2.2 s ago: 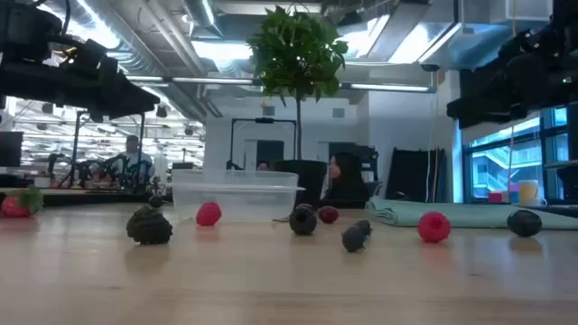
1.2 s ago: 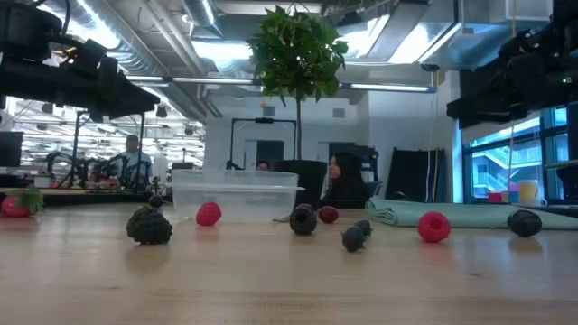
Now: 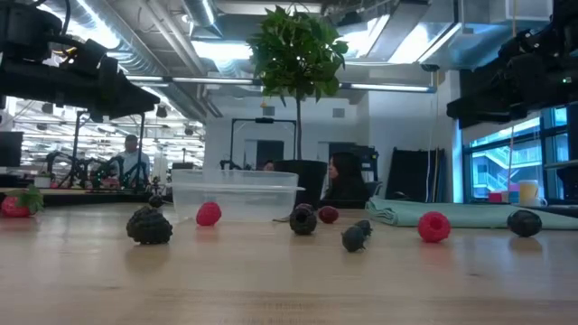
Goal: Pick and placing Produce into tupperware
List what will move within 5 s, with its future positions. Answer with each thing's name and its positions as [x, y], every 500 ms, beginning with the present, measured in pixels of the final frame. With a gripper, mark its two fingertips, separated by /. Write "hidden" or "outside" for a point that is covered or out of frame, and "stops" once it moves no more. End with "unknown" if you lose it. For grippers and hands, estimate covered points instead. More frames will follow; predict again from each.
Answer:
robot's left gripper: [153, 108]/[158, 102] [153, 108]/[158, 102] [153, 108]/[158, 102] [153, 108]/[158, 102] [153, 108]/[158, 102] [154, 98]/[159, 92] [160, 97]/[157, 91] [166, 135]/[169, 130] [161, 176]/[162, 177] [163, 174]/[165, 174] [166, 177]/[169, 179]
robot's right gripper: [447, 110]/[446, 115] [446, 108]/[446, 116] [445, 101]/[446, 117] [449, 96]/[446, 113] [451, 90]/[444, 105] [451, 97]/[446, 112] [447, 98]/[445, 114] [446, 93]/[444, 107] stops

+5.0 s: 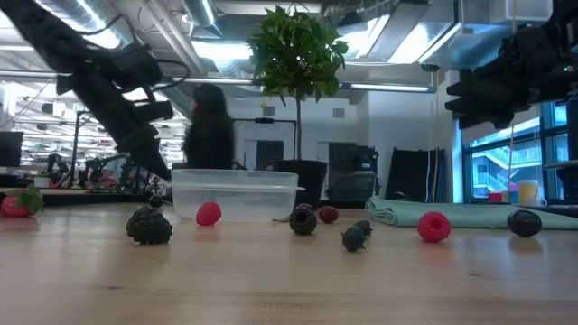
dark blueberry: [155, 201] [155, 201] [155, 201] [155, 201] [155, 201] [155, 201] [155, 201] [155, 201] [171, 188] [210, 156] [239, 139]
robot's left gripper: [166, 177]/[169, 179] [156, 193]/[158, 197] [158, 193]/[157, 198] [156, 203]/[154, 207] [159, 206]/[158, 211] [153, 209]/[152, 213] [150, 210]/[150, 214] [150, 211]/[150, 213] [166, 199]/[166, 201] [219, 155]/[219, 155] [246, 147]/[243, 147]

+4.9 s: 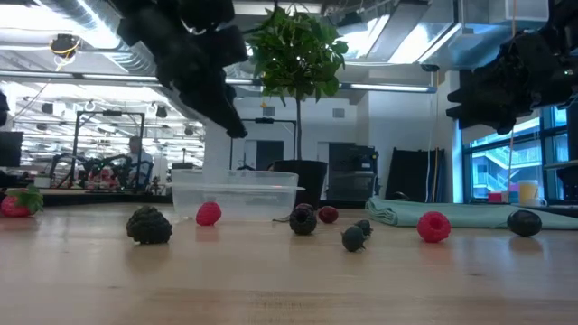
dark blueberry: [238, 131] [241, 173] [241, 175] [241, 176] [241, 188] [240, 200] stops
robot's left gripper: [245, 136]/[242, 134] [247, 178]/[244, 179] [247, 178]/[244, 179] [247, 178]/[244, 179] [229, 165]/[224, 168] [211, 135]/[210, 138] [189, 171]/[187, 175] [197, 179]/[193, 182] [200, 191]/[194, 195] [196, 205]/[189, 209] [195, 206]/[189, 210]

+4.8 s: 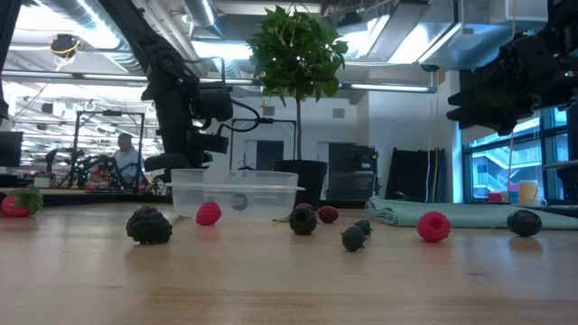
red raspberry: hidden hidden hidden [219, 159] [227, 158] [225, 166] [224, 172] [225, 172] [221, 181] [213, 196] [210, 201]
robot's left gripper: [196, 205]/[188, 210] [193, 208]/[189, 210] [193, 193]/[190, 195] [229, 158]/[226, 159] [241, 151]/[237, 151] [229, 171]/[225, 172] [224, 179]/[221, 179] [229, 176]/[226, 177] [230, 176]/[224, 177] [251, 107]/[246, 103] [209, 101]/[205, 96]
robot's right gripper: [448, 104]/[446, 117] [448, 104]/[446, 117] [448, 103]/[446, 117] [448, 103]/[446, 117] [448, 103]/[446, 117] [448, 103]/[446, 117] [448, 103]/[446, 117] [448, 103]/[446, 117] [448, 103]/[446, 118] [450, 102]/[446, 115] [441, 67]/[431, 80]

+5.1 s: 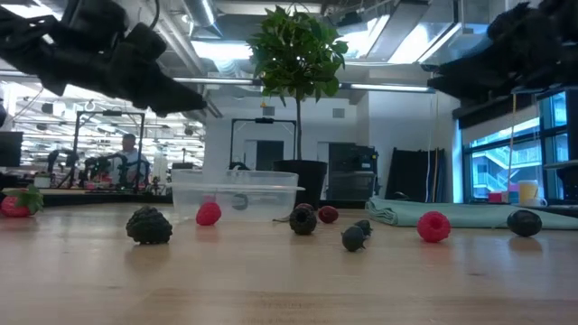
dark red grape: [328, 215] [328, 215] [328, 215] [328, 215] [330, 214] [322, 199] [306, 173] [287, 142] [273, 136] [271, 157] [271, 161]
robot's left gripper: [205, 104]/[201, 99] [200, 113]/[196, 109] [200, 115]/[196, 111] [200, 116]/[196, 111] [200, 116]/[196, 111] [200, 116]/[196, 111] [200, 116]/[196, 112] [198, 119]/[194, 115] stops
robot's right gripper: [433, 74]/[424, 86] [375, 100]/[369, 107] [335, 159]/[330, 160] [326, 210]/[321, 204] [328, 228]/[324, 221] [327, 228]/[325, 223] [321, 204]/[320, 203] [271, 137]/[271, 137] [262, 160]/[263, 159] [262, 168]/[263, 167] [262, 168]/[263, 167]

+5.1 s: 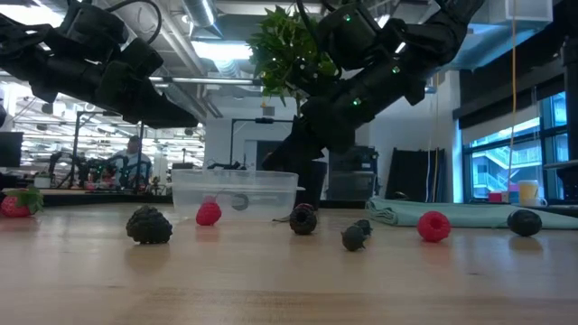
dark red grape: [271, 162] [261, 208] stops
robot's right gripper: [262, 168]/[263, 167] [262, 169]/[264, 167] [277, 158]/[279, 158] [324, 163]/[322, 164] [311, 195]/[309, 193] [305, 204]/[304, 201] [306, 205]/[305, 201] [306, 205]/[305, 201] [299, 209]/[301, 205] [299, 222]/[301, 217] [299, 222]/[300, 216]

